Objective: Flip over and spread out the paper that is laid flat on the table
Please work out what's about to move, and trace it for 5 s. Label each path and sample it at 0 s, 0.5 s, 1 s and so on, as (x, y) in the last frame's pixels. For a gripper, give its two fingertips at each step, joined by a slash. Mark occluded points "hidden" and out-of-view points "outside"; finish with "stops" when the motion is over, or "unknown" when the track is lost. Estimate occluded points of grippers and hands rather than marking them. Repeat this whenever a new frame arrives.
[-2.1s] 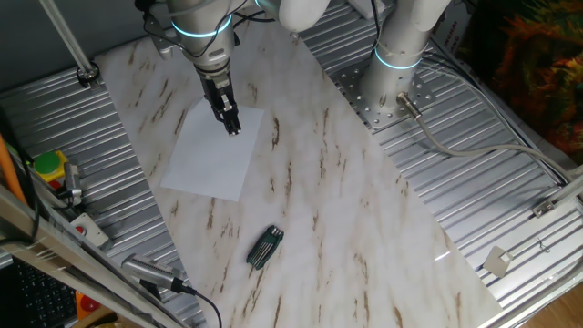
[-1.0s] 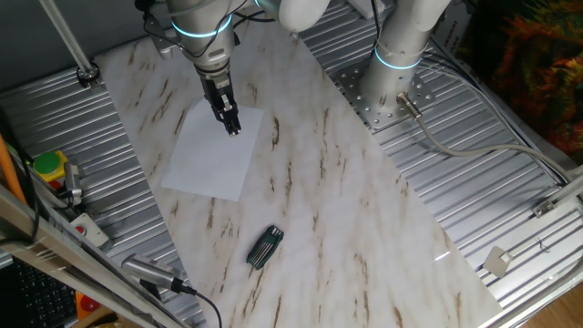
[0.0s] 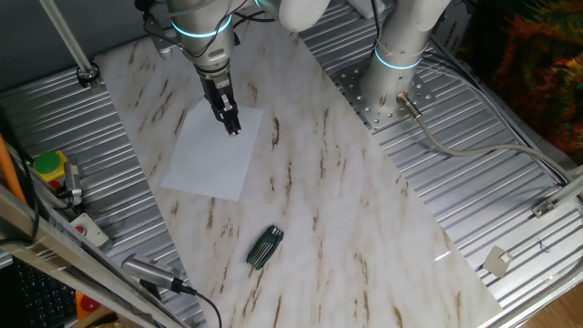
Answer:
gripper: (233, 133)/(216, 104) (233, 133)/(216, 104) (232, 128)/(219, 112) (226, 122)/(224, 120) (225, 122)/(225, 122) (225, 121)/(225, 121) (225, 121)/(225, 121) (214, 115)/(214, 115) (204, 111)/(204, 111) (196, 113)/(196, 113) (190, 116)/(190, 116)

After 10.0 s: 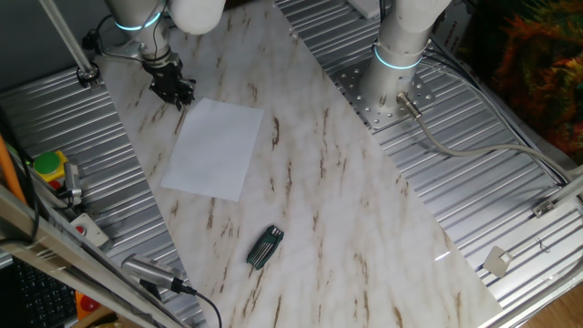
gripper: (187, 111)/(183, 111) (189, 112)/(183, 112) (190, 112)/(183, 112) (190, 112)/(184, 112) (190, 112)/(184, 112) (193, 113)/(182, 113) (194, 113)/(182, 113) stops

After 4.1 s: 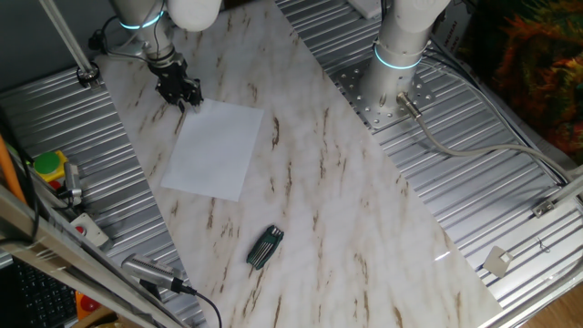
white sheet of paper: (214, 149) (214, 149) (214, 149) (214, 149) (214, 149) (215, 150) (215, 151) (216, 151) (214, 149) (210, 144) (205, 138)
gripper: (197, 113)/(185, 113) (198, 113)/(186, 112) (199, 113)/(187, 112) (200, 112)/(188, 112) (201, 112)/(188, 112) (200, 113)/(188, 112) (196, 113)/(193, 112) (194, 112)/(194, 112) (192, 107)/(192, 107) (190, 98)/(190, 98) (190, 90)/(190, 90)

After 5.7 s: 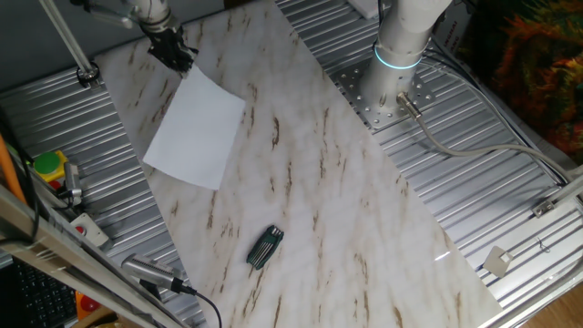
white sheet of paper: (198, 129) (191, 123) (184, 116) (182, 114) (183, 114) (183, 115) (180, 116) (180, 115) (174, 97) (168, 80) (169, 80)
gripper: (185, 77)/(185, 77) (184, 67)/(184, 67) (185, 61)/(185, 61) (184, 61)/(184, 61) (184, 61)/(184, 61) (184, 61)/(184, 61) (184, 61)/(184, 61) (182, 58)/(182, 58) (174, 44)/(174, 44) (177, 27)/(177, 27) (184, 32)/(184, 32)

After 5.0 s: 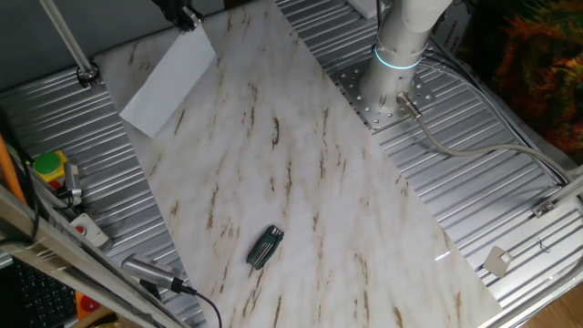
white sheet of paper: (169, 80) (174, 86) (174, 88) (175, 90) (177, 94) (181, 99) (184, 103) stops
gripper: (184, 32)/(184, 32) (189, 39)/(189, 39) (190, 43)/(190, 43) (192, 46)/(192, 46) (195, 50)/(195, 50) (197, 55)/(197, 55) (200, 62)/(200, 62) stops

